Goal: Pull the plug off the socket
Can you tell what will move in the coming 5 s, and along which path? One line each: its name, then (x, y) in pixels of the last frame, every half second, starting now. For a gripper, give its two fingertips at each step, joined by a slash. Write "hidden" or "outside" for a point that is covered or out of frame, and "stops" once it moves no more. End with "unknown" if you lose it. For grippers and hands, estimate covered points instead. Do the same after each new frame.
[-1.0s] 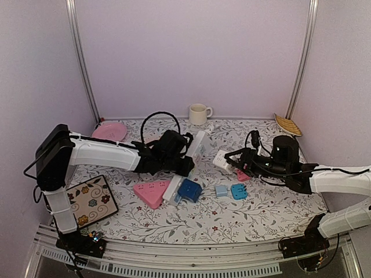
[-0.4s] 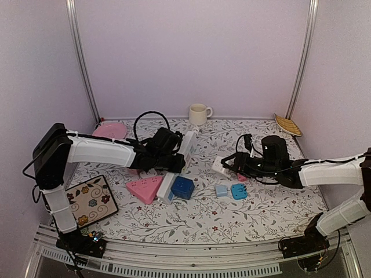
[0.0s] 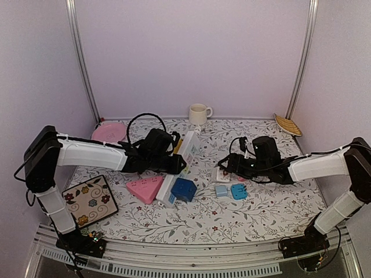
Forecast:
white power strip: (179, 167) (180, 167) (182, 159) (186, 157) (186, 156) (184, 154) (179, 150) (179, 152) (187, 164) (192, 175) (191, 175)
dark blue cube plug: (184, 190) (185, 190) (188, 183) (191, 182) (191, 181) (192, 181) (195, 179) (202, 178) (230, 167) (254, 159) (259, 158)
robot's left gripper: (178, 164)/(184, 164) (179, 164)/(185, 165) (180, 155)/(186, 155) (184, 153)/(191, 154) (184, 153)/(191, 154) (184, 151)/(190, 152) (183, 146)/(190, 147) (177, 148)/(183, 150) (185, 160)/(191, 160) (189, 165)/(201, 165) (183, 157)/(200, 158)
robot's right gripper: (219, 164)/(231, 169) (217, 164)/(229, 169) (203, 173)/(213, 174) (192, 174)/(204, 177) (187, 177)/(198, 181) (189, 177)/(197, 180) (193, 174)/(202, 176) (199, 174)/(208, 176) (231, 163)/(239, 167) (252, 154)/(261, 160) (257, 153)/(266, 159)

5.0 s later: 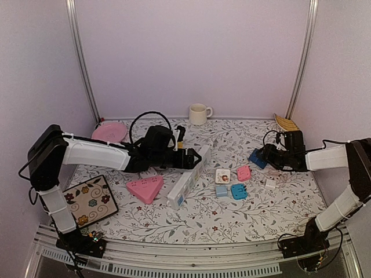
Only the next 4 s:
robot's left gripper: (183, 158)/(200, 159) (170, 153)/(189, 153) (155, 146)/(174, 146) (120, 141)/(140, 138) (97, 150)/(115, 146) (83, 143)/(103, 140) (78, 144)/(98, 140) (80, 146)/(100, 144) (81, 145)/(101, 143)
robot's right gripper: (257, 152)/(266, 159) (255, 149)/(269, 159) (266, 138)/(282, 147) (279, 141)/(298, 147) (288, 140)/(307, 145) (285, 140)/(305, 143) stops

